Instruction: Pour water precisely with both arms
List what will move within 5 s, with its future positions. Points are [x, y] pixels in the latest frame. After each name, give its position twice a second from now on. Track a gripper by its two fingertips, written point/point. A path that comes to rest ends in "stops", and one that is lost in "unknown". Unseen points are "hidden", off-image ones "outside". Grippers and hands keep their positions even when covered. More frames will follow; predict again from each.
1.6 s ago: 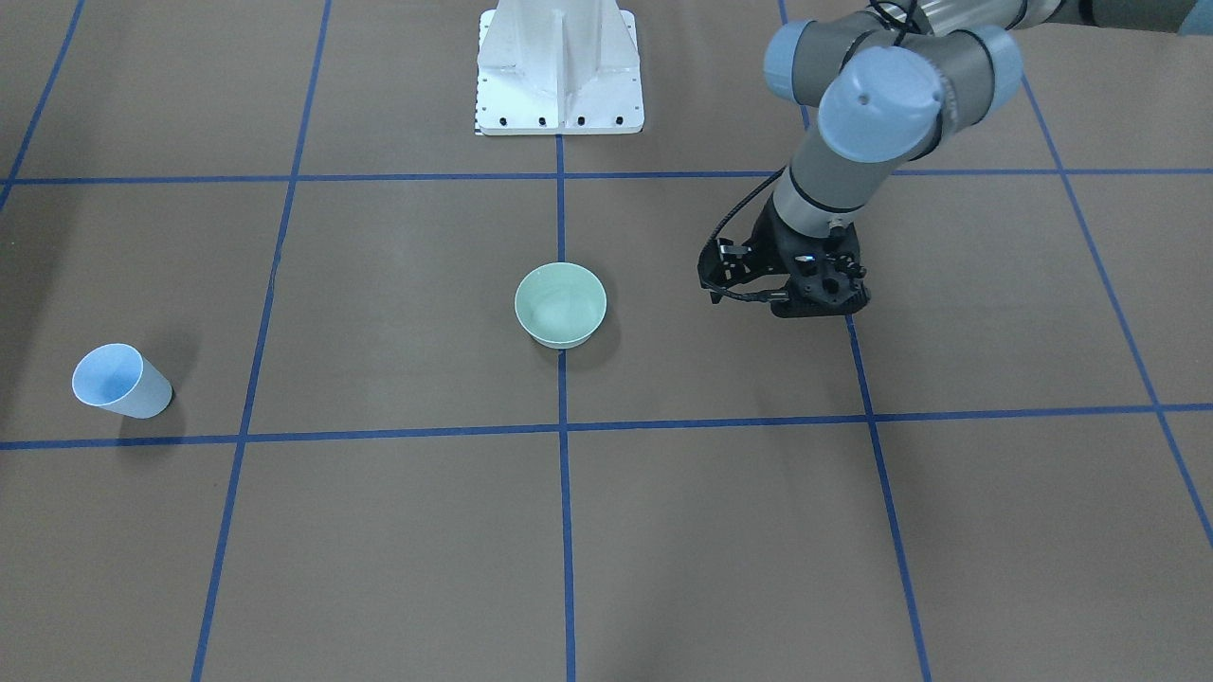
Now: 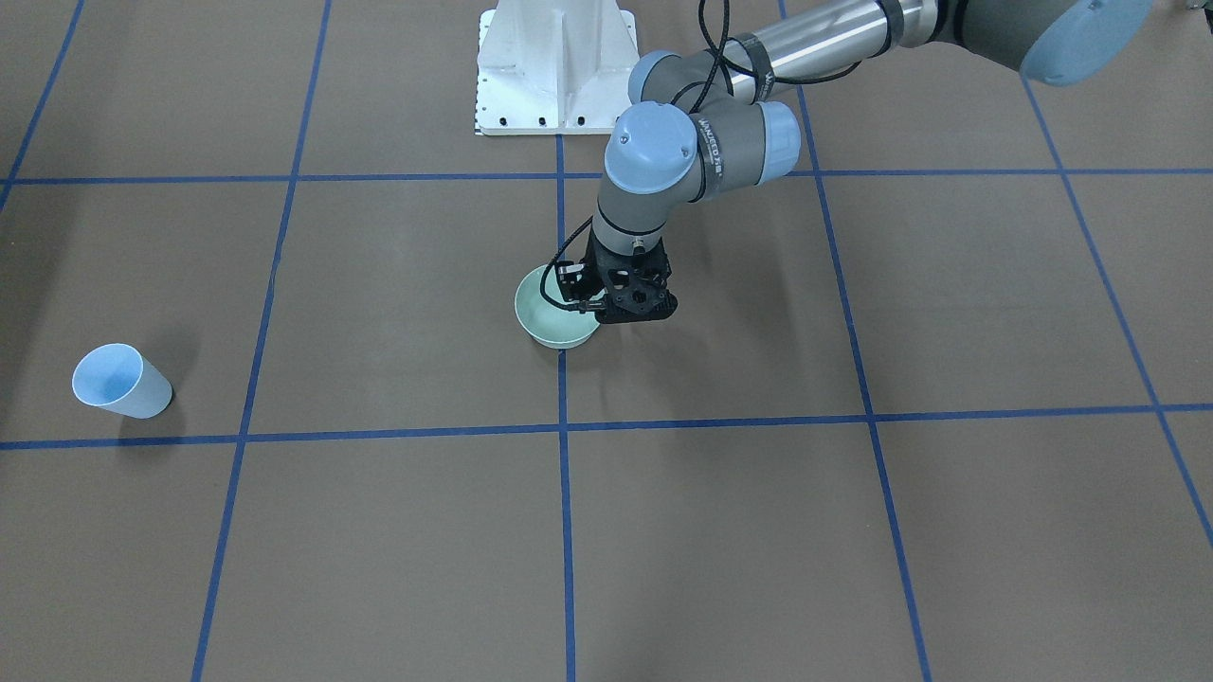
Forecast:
pale green bowl: [561, 305] [551, 305] [605, 304] [669, 303] [772, 303] [899, 303] [967, 308] [996, 316] stops
robot's left gripper: [625, 303]/[577, 306] [591, 301]/[590, 301] [598, 293]/[597, 293] [679, 294]/[678, 294] [829, 309]/[828, 309] [953, 306]/[952, 306] [1018, 303]/[1017, 303] [1037, 312]/[1036, 312] [1060, 310]/[1029, 309] [1145, 307]/[1092, 298] outside/[1207, 282]

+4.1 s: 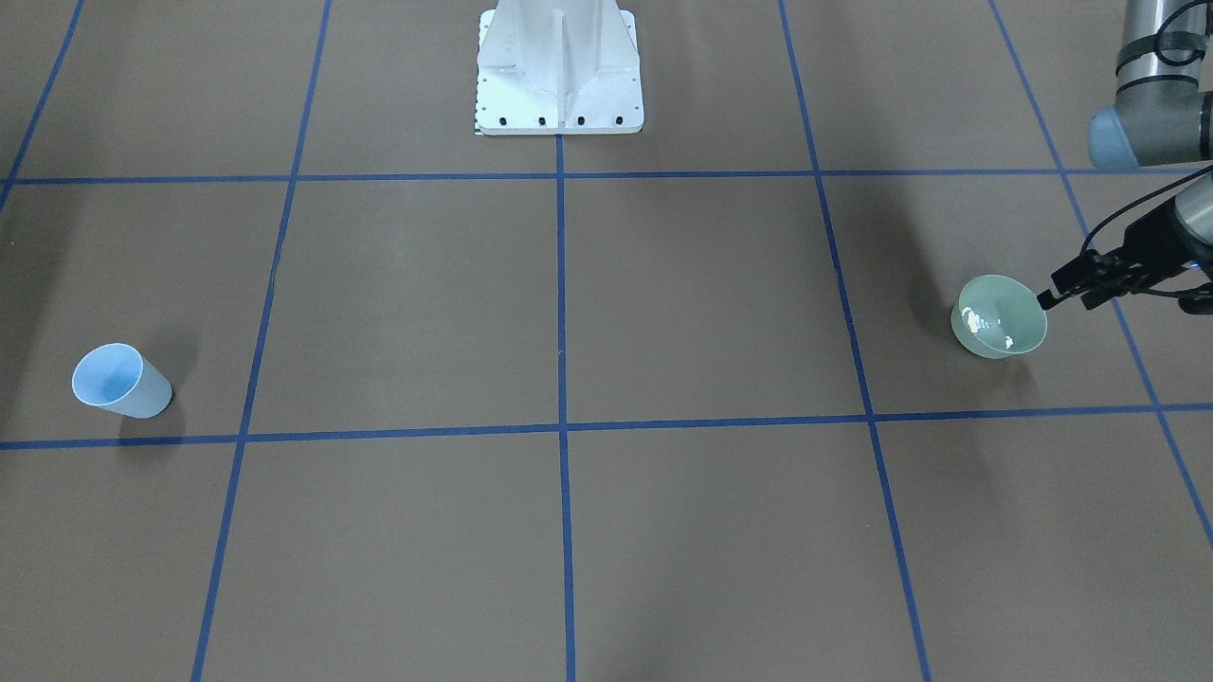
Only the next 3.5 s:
robot's left gripper: [1078, 308]/[1040, 307] [1172, 308]/[1116, 297] outside outside stops

